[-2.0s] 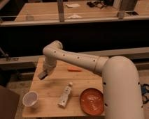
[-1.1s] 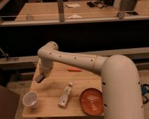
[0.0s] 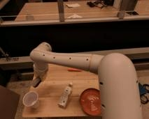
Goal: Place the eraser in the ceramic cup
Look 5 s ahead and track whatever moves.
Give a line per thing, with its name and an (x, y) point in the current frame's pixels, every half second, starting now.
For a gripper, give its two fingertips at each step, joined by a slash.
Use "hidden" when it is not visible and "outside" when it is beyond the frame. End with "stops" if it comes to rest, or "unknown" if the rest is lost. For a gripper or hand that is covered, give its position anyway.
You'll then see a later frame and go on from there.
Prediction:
grey and black eraser: (37, 82) (35, 85) (33, 89) (31, 91) (30, 94) stops
robot's right gripper: (39, 80)/(38, 79) (37, 83)/(36, 82) (35, 85)/(34, 85) (34, 88)/(33, 88) (33, 90)/(31, 89) (35, 91)/(29, 90) (34, 92)/(29, 90) (34, 92)/(29, 90) (35, 92)/(29, 90) (35, 92)/(29, 90) (33, 91)/(30, 90)

